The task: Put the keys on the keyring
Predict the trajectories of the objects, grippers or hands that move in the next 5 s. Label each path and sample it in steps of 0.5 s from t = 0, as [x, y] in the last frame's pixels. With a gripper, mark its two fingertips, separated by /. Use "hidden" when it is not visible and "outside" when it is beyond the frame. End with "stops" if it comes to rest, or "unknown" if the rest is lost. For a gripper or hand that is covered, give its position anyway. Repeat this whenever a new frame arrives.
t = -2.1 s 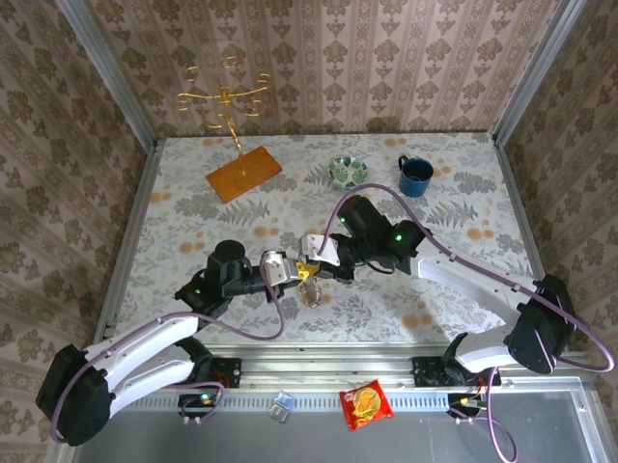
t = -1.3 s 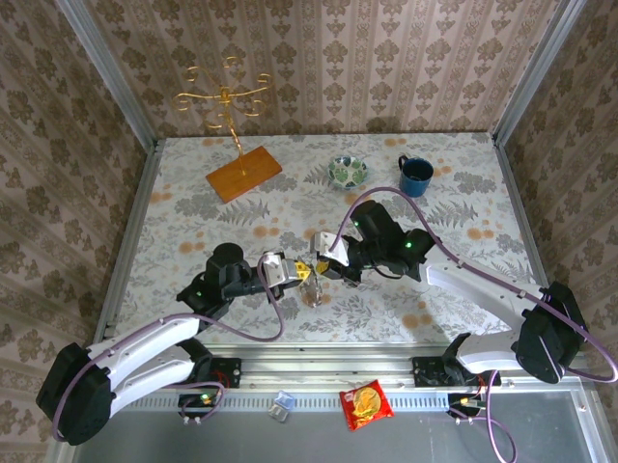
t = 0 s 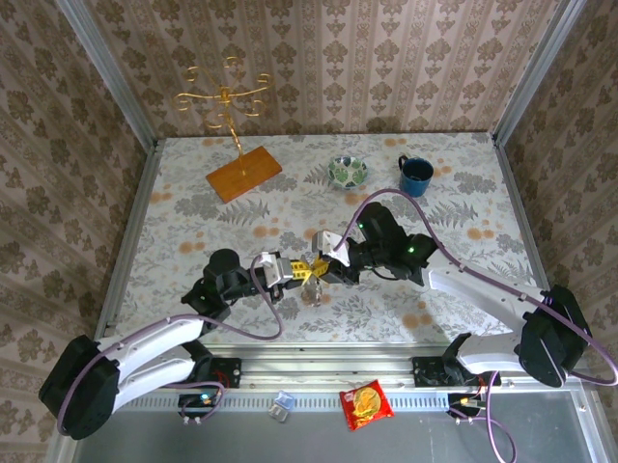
robot's right gripper: [314, 273]/[314, 267] [315, 272]/[315, 272] [313, 272]/[313, 269] [319, 274]/[319, 266] [318, 271]/[318, 268] [322, 273]/[322, 266] [321, 275]/[321, 266] [319, 273]/[319, 270] [317, 273]/[317, 272] [323, 282]/[324, 270] [317, 283]/[318, 271]

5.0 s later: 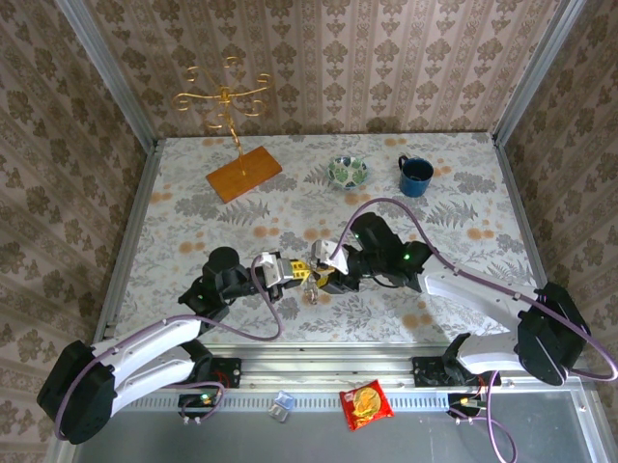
large metal keyring plate: [311, 285] [313, 287] [313, 285] [317, 285] [302, 280] [253, 272] [275, 280] [299, 287] stops
key with green tag: [317, 272] [316, 268] [315, 266] [318, 268] [304, 265] [259, 258] [293, 279] hidden [315, 289] stops
robot's left gripper: [310, 269]/[311, 270] [310, 269]/[311, 269] [309, 269]/[309, 270] [302, 256]/[309, 274] [247, 229]/[271, 247] [187, 222]/[219, 225] [182, 227]/[212, 227] [188, 228]/[218, 230] [191, 228]/[222, 231] [181, 230]/[219, 231] [177, 230]/[212, 229]
robot's right gripper: [317, 283]/[318, 271] [315, 271]/[316, 270] [316, 265]/[316, 264] [322, 265]/[322, 263] [314, 261]/[314, 259] [263, 254]/[263, 253] [316, 280]/[316, 279] [348, 295]/[348, 294] [361, 291]/[361, 281] [391, 228]/[415, 218] [404, 219]/[438, 213]

